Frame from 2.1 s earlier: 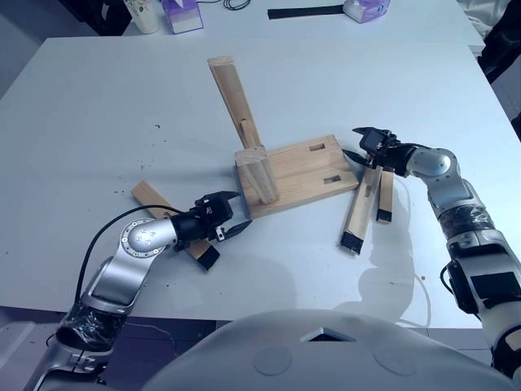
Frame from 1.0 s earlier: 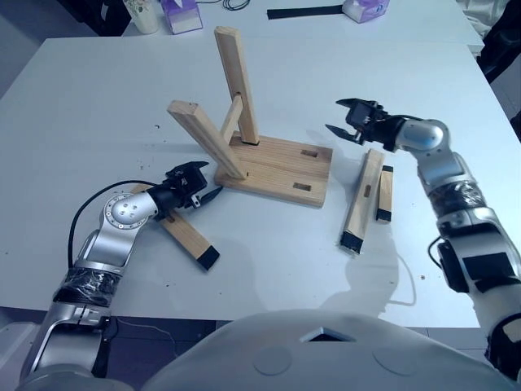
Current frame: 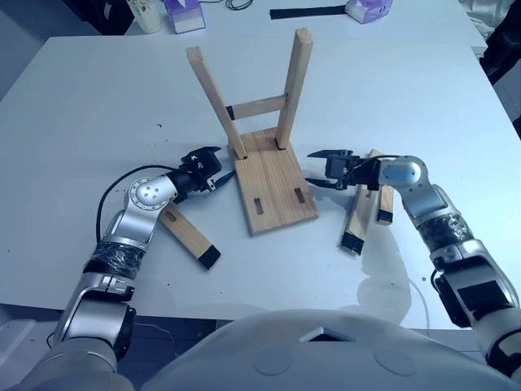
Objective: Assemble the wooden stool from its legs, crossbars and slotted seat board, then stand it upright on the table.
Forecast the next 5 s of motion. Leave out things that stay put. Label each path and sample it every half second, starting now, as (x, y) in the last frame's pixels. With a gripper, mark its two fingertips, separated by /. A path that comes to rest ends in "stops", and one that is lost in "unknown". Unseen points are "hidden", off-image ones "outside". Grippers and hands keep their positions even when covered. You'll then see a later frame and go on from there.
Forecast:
wooden stool seat with two legs and a crossbar: (268, 149) (270, 153) (274, 156) stops
short wooden crossbar with black taped ends: (386, 195) (386, 195) (386, 194) (386, 194) (386, 194) (388, 194) (390, 193) (392, 193) (392, 141) (383, 45) (315, 103)
left gripper: (221, 148)/(235, 172) (223, 153)/(238, 178) (226, 160)/(240, 185) (220, 169)/(238, 190) (214, 177)/(235, 195) (209, 179)/(232, 196) (205, 179)/(229, 195) (201, 178)/(225, 195) (204, 138)/(232, 159) (241, 78)/(275, 113) (300, 99)/(325, 138)
right gripper: (307, 156)/(304, 178) (304, 167)/(303, 191) (317, 147)/(311, 173) (360, 156)/(344, 174) (404, 164)/(377, 175) (410, 173)/(383, 182) (406, 182)/(382, 190) (402, 191)/(382, 199) (402, 144)/(384, 150) (396, 59)/(379, 68) (331, 107)/(324, 128)

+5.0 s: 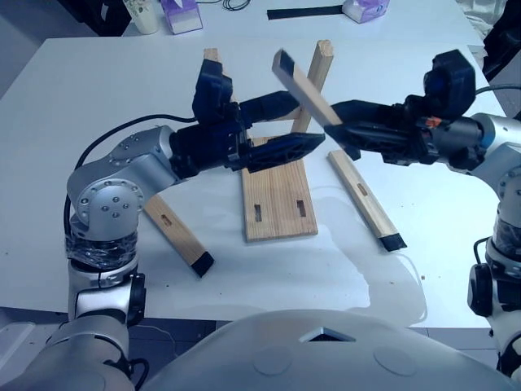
slotted wooden leg with black taped end: (173, 227) (173, 227) (173, 227) (173, 227) (173, 227) (173, 227) (173, 227) (177, 225) (179, 222) (180, 218) (182, 217)
short wooden crossbar with black taped ends: (315, 103) (308, 137) (303, 138) (278, 141) (177, 162) (147, 192) (144, 199) (147, 204) (123, 194) (99, 185) (126, 180)
left gripper: (300, 99)/(325, 138) (321, 116)/(331, 148) (330, 120)/(337, 141) (301, 128)/(308, 143) (196, 151)/(203, 165) (165, 181)/(173, 194) (162, 188)/(168, 201) (163, 194)/(169, 207) (139, 185)/(146, 197) (115, 176)/(123, 188) (141, 170)/(149, 181)
right gripper: (331, 107)/(324, 128) (321, 134)/(320, 157) (315, 135)/(313, 159) (319, 140)/(313, 167) (357, 165)/(348, 186) (365, 180)/(351, 197) (368, 182)/(352, 197) (366, 181)/(351, 195) (367, 180)/(352, 195) (369, 180)/(353, 195) (364, 174)/(349, 190)

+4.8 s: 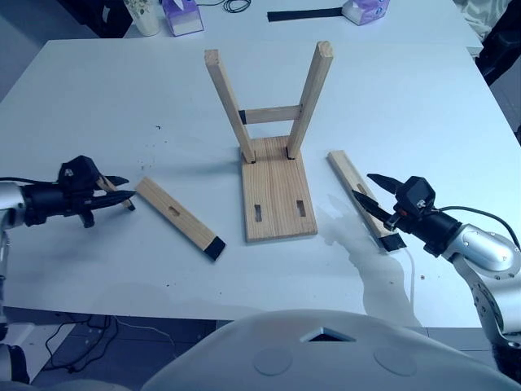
slotted wooden leg with black taped end: (180, 218) (184, 215) (186, 215) (186, 215) (185, 215) (184, 216) (187, 213) (189, 215) stops
short wooden crossbar with black taped ends: (111, 189) (149, 165) (139, 139) (155, 165) (167, 187) (167, 192) (175, 188) stops
left gripper: (129, 181)/(136, 192) (160, 154)/(169, 165) (153, 128)/(163, 141) (172, 156)/(176, 171) (187, 181)/(186, 198) (188, 190)/(185, 205) (196, 186)/(193, 201) (199, 188)/(199, 206) (202, 190)/(205, 211) (201, 176)/(207, 199) (192, 139)/(201, 160)
right gripper: (367, 175)/(352, 191) (358, 173)/(344, 189) (360, 173)/(346, 190) (356, 174)/(343, 191) (352, 175)/(339, 192) (346, 176)/(333, 193) (340, 175)/(328, 193) (336, 176)/(326, 195) (333, 178)/(324, 197) (332, 177)/(323, 196) (334, 173)/(324, 192)

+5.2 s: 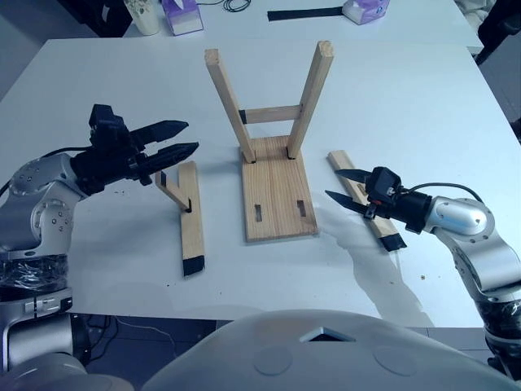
slotted wooden leg with black taped end: (191, 218) (191, 218) (191, 218) (191, 218) (191, 218) (191, 218) (191, 218) (191, 218) (192, 218) (187, 216) (176, 210)
short wooden crossbar with black taped ends: (173, 191) (173, 192) (173, 193) (173, 194) (173, 194) (170, 194) (170, 194) (170, 194) (173, 193) (167, 191) (158, 184)
left gripper: (188, 124)/(199, 144) (193, 129)/(203, 149) (197, 134)/(207, 153) (200, 128)/(209, 148) (203, 148)/(214, 169) (196, 236)/(212, 250) (164, 226)/(190, 233) (182, 234)/(206, 240) (185, 241)/(209, 245) (177, 230)/(199, 234) (160, 218)/(183, 222)
right gripper: (335, 171)/(325, 191) (334, 172)/(325, 191) (333, 173)/(324, 192) (333, 173)/(324, 192) (337, 176)/(326, 195) (342, 182)/(329, 201) (341, 184)/(328, 202) (334, 184)/(323, 203) (333, 186)/(321, 205) stops

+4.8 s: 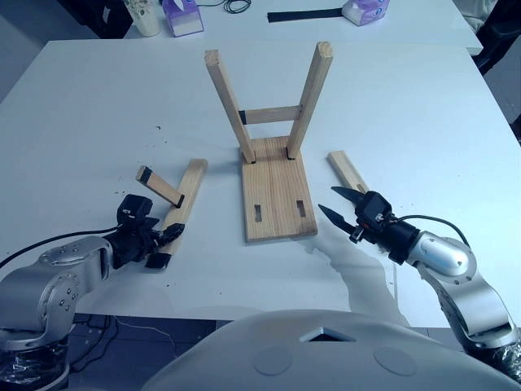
slotted wooden leg with black taped end: (177, 213) (173, 207) (218, 136) (263, 65) (320, 66) (352, 86) (356, 88) (361, 106) (352, 150) (347, 176) (346, 181)
short wooden crossbar with black taped ends: (160, 187) (155, 179) (178, 105) (201, 30) (209, 34) (215, 63) (226, 70) (263, 95) (285, 148) (286, 180) (287, 187)
left gripper: (160, 220)/(185, 225) (160, 215)/(179, 218) (196, 157)/(215, 172) (232, 98)/(252, 125) (260, 112)/(277, 146) (275, 138)/(290, 174) (281, 138)/(296, 174) (255, 161)/(268, 194) (224, 176)/(236, 204) (218, 182)/(229, 209) (220, 187)/(232, 214)
right gripper: (331, 187)/(318, 204) (332, 185)/(319, 202) (336, 124)/(327, 153) (340, 63)/(335, 104) (320, 64)/(327, 118) (305, 90)/(310, 141) (305, 97)/(305, 140) (321, 109)/(320, 144) (324, 147)/(325, 174) (321, 172)/(323, 197) (320, 178)/(323, 203)

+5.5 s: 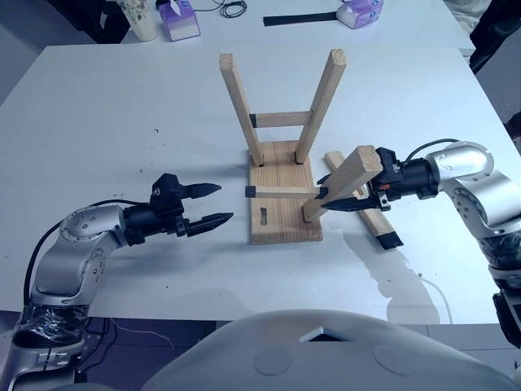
wooden stool seat with two legs and a crossbar: (283, 160) (274, 171) (278, 173) stops
slotted wooden leg with black taped end: (342, 185) (335, 196) (339, 212) stops
slotted wooden leg with black taped end: (362, 200) (361, 200) (367, 200) (366, 200) (366, 200) (366, 200) (366, 189) (374, 163) (401, 93) (358, 84) (314, 75)
short wooden crossbar with black taped ends: (286, 192) (279, 204) (278, 216) stops
left gripper: (221, 187)/(234, 214) (223, 187)/(234, 213) (217, 187)/(230, 213) (200, 170)/(218, 192) (182, 152)/(207, 171) (183, 150)/(208, 169) (180, 134)/(205, 152) (174, 105)/(202, 124) (176, 47)/(209, 71) (232, 56)/(254, 84) (287, 66)/(299, 96)
right gripper: (317, 183)/(321, 206) (310, 193)/(315, 217) (341, 176)/(344, 204) (368, 184)/(356, 209) (394, 192)/(369, 213) (388, 189)/(369, 213) (385, 190)/(370, 212) (392, 177)/(377, 193) (423, 118)/(398, 125) (394, 116)/(374, 133) (364, 114)/(351, 142)

